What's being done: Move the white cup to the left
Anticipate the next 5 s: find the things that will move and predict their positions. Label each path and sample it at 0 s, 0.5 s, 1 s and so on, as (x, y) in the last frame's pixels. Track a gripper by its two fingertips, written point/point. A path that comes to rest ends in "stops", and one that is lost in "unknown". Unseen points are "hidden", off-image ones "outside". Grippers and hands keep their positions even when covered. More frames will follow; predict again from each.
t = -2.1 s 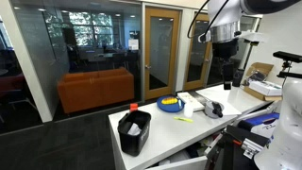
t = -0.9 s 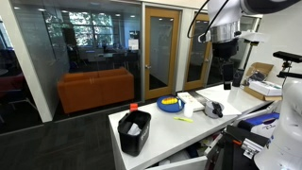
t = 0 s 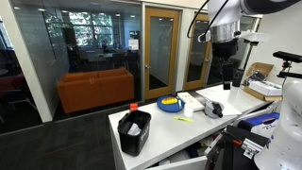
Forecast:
gripper: (222, 79)/(226, 88) (208, 83)/(208, 91) (203, 89)/(199, 96) (202, 90)/(195, 95) (200, 89)/(192, 92) (199, 90)/(191, 93) (199, 90)/(191, 93) (197, 91)/(188, 95) (196, 97)/(187, 100) (193, 100)/(184, 104) (191, 103)/(183, 107)

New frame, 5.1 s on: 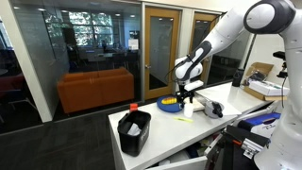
white cup: (189, 110) (189, 110) (189, 110) (189, 110) (189, 110) (189, 110) (190, 110) (189, 105) (188, 96) (182, 94) (176, 96)
gripper: (191, 103)/(183, 107) (191, 104)/(183, 108) (191, 106)/(183, 110) (192, 107)/(184, 112) (192, 109)/(184, 113) (190, 111)/(186, 113) (188, 112)/(188, 112) (188, 108)/(187, 108) (185, 96)/(185, 96) (183, 94)/(183, 94) (176, 96)/(176, 96)

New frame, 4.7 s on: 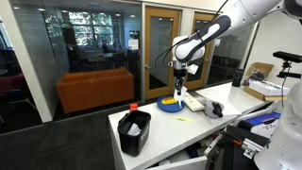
white cup: (180, 94) (174, 98) (171, 104) (169, 113) (168, 120) (168, 124) (167, 126) stops
gripper: (179, 94)/(179, 94) (174, 99)/(174, 99) (173, 105)/(173, 106) (171, 115)/(172, 116) (170, 124)/(170, 124) (170, 127)/(170, 127) (169, 128)/(169, 129) (168, 129)/(169, 129) (169, 130)/(170, 130) (169, 127)/(170, 130) (166, 113)/(167, 121)

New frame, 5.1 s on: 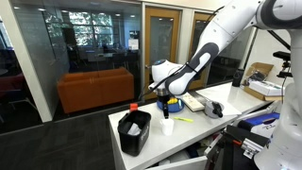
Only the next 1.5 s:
gripper: (165, 109)/(167, 118) (171, 97)/(169, 106) (183, 95)/(177, 102) (194, 94)/(185, 97)

